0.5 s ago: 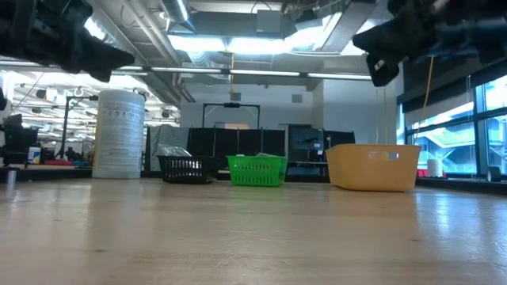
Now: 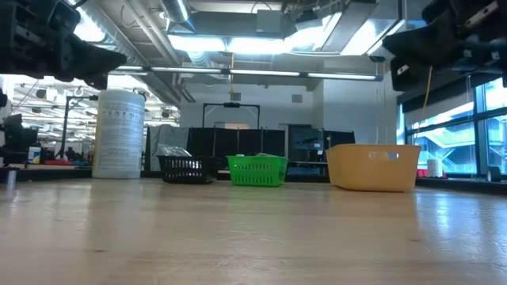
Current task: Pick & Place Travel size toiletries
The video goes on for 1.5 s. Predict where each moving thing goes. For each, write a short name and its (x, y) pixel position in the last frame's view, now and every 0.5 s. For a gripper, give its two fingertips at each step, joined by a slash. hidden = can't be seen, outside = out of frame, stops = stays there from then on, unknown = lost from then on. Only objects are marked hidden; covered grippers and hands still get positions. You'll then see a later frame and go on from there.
robot's right gripper: (382, 42)/(380, 44) (389, 40)/(388, 41) (394, 69)/(394, 69) (389, 87)/(387, 89)

